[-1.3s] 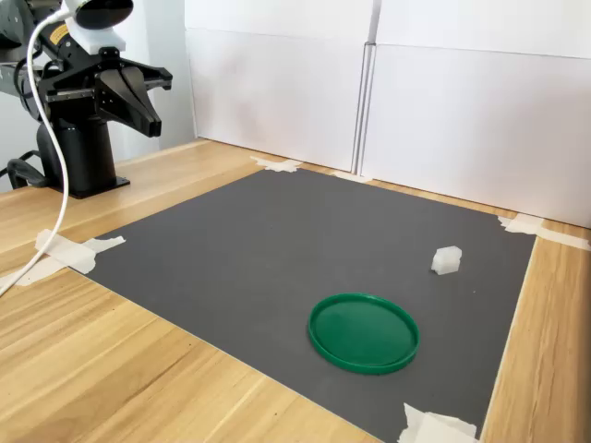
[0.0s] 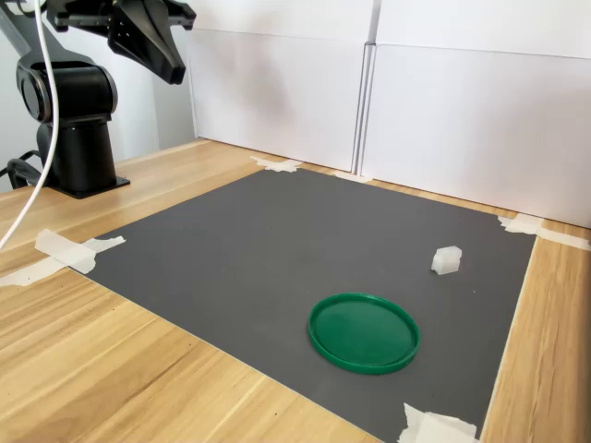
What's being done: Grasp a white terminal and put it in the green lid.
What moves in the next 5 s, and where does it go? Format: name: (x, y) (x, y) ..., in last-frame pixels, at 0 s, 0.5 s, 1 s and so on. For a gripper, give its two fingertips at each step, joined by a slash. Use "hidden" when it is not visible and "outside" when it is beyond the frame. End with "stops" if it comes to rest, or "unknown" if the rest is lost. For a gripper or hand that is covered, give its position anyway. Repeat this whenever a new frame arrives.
white terminal block: (447, 260) (447, 260) (447, 260) (447, 260) (447, 260) (447, 260) (447, 260) (447, 260) (447, 260) (447, 260) (445, 224)
gripper: (179, 83)/(179, 83) (285, 32)/(285, 32) (413, 48)/(413, 48) (478, 102)/(478, 102) (429, 159)/(429, 159) (424, 163)/(464, 173) (433, 154)/(487, 172) (424, 212)/(479, 236) (424, 235)/(478, 262) (421, 248)/(475, 277) (431, 258)/(446, 268)

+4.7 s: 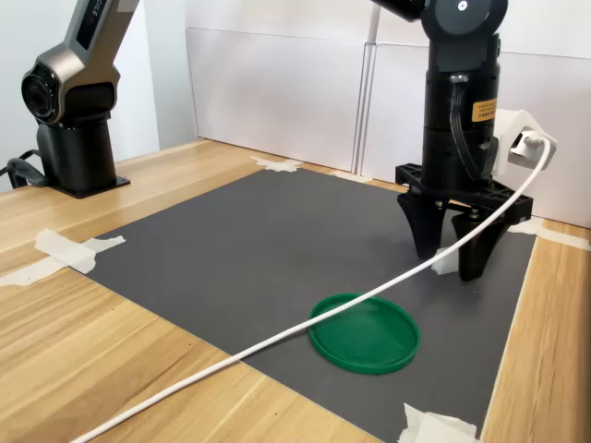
white terminal block: (447, 260) (443, 199) (440, 138) (427, 114) (377, 236) (357, 298) (356, 319) stops
gripper: (425, 250)/(470, 275) (436, 262)/(443, 267) (461, 146)/(471, 147) (424, 116)/(434, 118) (357, 267)/(363, 274) (352, 298)/(363, 312) (366, 247)/(401, 277) outside outside outside (168, 93)/(168, 93)

